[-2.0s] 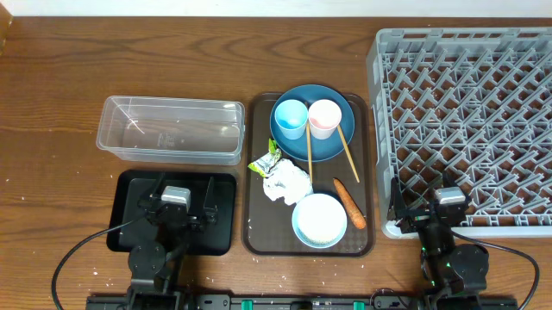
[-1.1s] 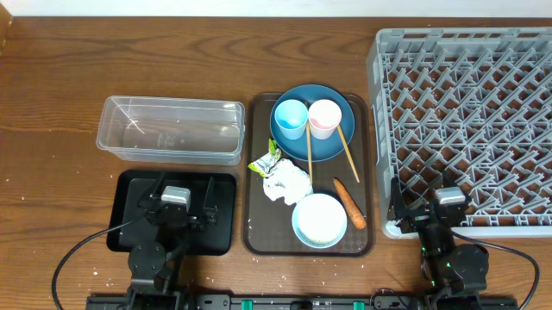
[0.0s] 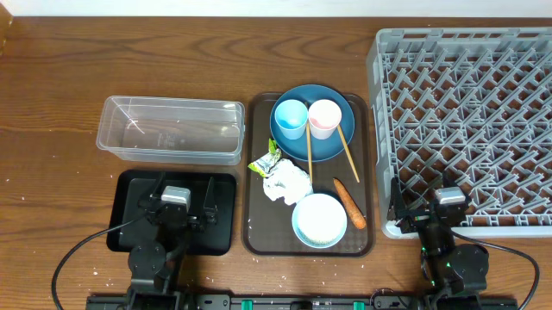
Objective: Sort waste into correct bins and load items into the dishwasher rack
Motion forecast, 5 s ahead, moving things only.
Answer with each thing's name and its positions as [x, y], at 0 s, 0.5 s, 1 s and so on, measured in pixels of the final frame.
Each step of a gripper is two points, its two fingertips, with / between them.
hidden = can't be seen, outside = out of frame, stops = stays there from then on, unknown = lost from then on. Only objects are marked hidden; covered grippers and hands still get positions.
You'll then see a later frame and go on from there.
robot's left gripper: [167, 173]/[212, 179] [167, 173]/[212, 179] [190, 171]/[231, 188] [220, 184]/[252, 210] [227, 175]/[261, 176] [244, 186]/[264, 182] [257, 183]/[279, 181] [262, 184]/[282, 182] [262, 187]/[282, 186] [269, 189]/[275, 189] [271, 179]/[272, 179]

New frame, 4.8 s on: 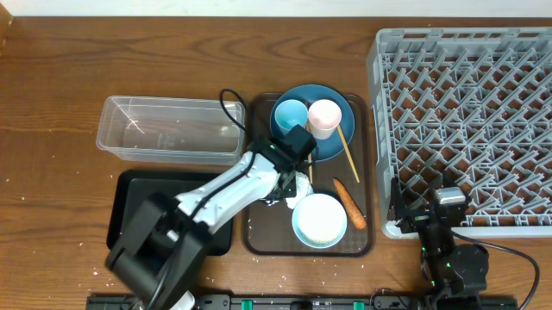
crumpled white napkin: [276, 184] hidden hidden hidden hidden hidden hidden hidden [207, 140] stops
robot's left gripper: [270, 190]/[271, 190] [260, 165]/[261, 165] [195, 130]/[196, 130] [175, 136]/[192, 129] [192, 146]/[216, 140] [237, 161]/[260, 164] [253, 157]/[273, 162] [257, 161]/[274, 167] [263, 164]/[273, 168] [267, 169]/[267, 169] [267, 151]/[268, 152]

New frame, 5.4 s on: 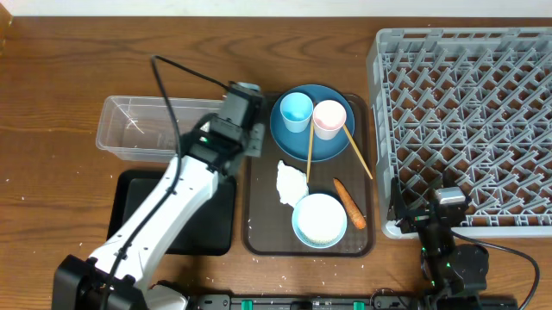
robot's left gripper: [237, 124]/[239, 124] [184, 117]/[188, 116] [173, 122]/[187, 118] [187, 135]/[207, 129] [234, 170]/[255, 169] [263, 181]/[285, 181] [275, 187]/[296, 188] [280, 185]/[281, 185] [266, 161]/[267, 161] [213, 129]/[214, 129] [192, 119]/[194, 119]

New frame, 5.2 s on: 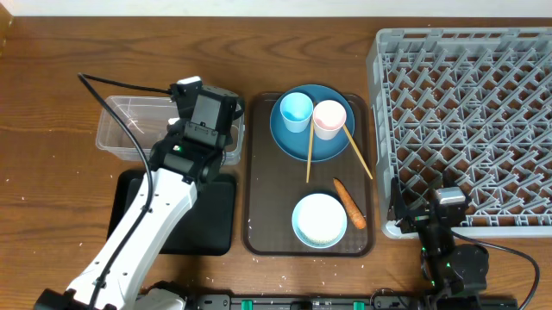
light blue bowl: [319, 220] [319, 220] [319, 220] [319, 220] [319, 220] [314, 222] [284, 208] [281, 207] stops
white rice: [320, 223] [320, 223] [320, 223] [320, 223] [320, 223] [315, 224] [285, 211] [282, 210] [279, 208] hidden hidden
robot's left gripper: [196, 120]/[197, 120] [189, 124]/[210, 118] [225, 154]/[246, 151] [281, 199]/[302, 204] [282, 221]/[301, 226] [280, 220]/[291, 223] [252, 199]/[263, 201] [249, 176]/[267, 178] [289, 206]/[306, 210] [298, 218]/[314, 223] [298, 216]/[311, 220]

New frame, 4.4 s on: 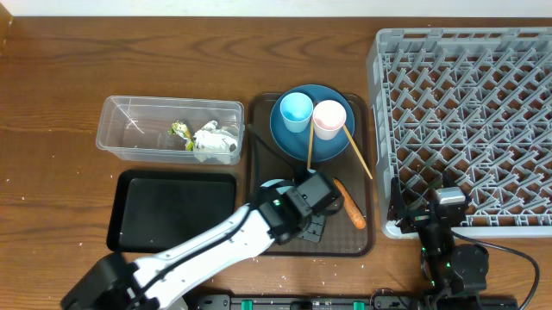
light blue bowl: [279, 206] [279, 206] [278, 206] [276, 206] [276, 206] [276, 206] [275, 205] [267, 201] [250, 193] [233, 184] [215, 187]
robot's left gripper: [301, 218]/[317, 223] [298, 216]/[313, 220] [300, 214]/[303, 215] [300, 213]/[302, 214] [298, 213]/[304, 214] [300, 211]/[304, 212] [299, 212]/[301, 213] [297, 213]/[298, 213] [300, 207]/[301, 207] [264, 191]/[265, 191] [220, 181]/[221, 181]

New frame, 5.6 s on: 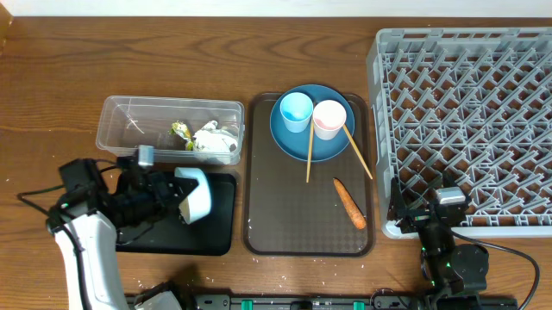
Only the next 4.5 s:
light blue bowl: [194, 195] [192, 193] [191, 191] [189, 189] [187, 188] [189, 189] [212, 190] [238, 194] [273, 207] [275, 207]
robot's left gripper: [196, 183]/[196, 182] [186, 169]/[186, 169] [178, 170]/[178, 170] [180, 175]/[180, 175] [180, 176]/[180, 175] [181, 177]/[181, 176] [200, 168]/[200, 168] [255, 193]/[256, 193] [299, 209]/[300, 209] [298, 211]/[300, 212]

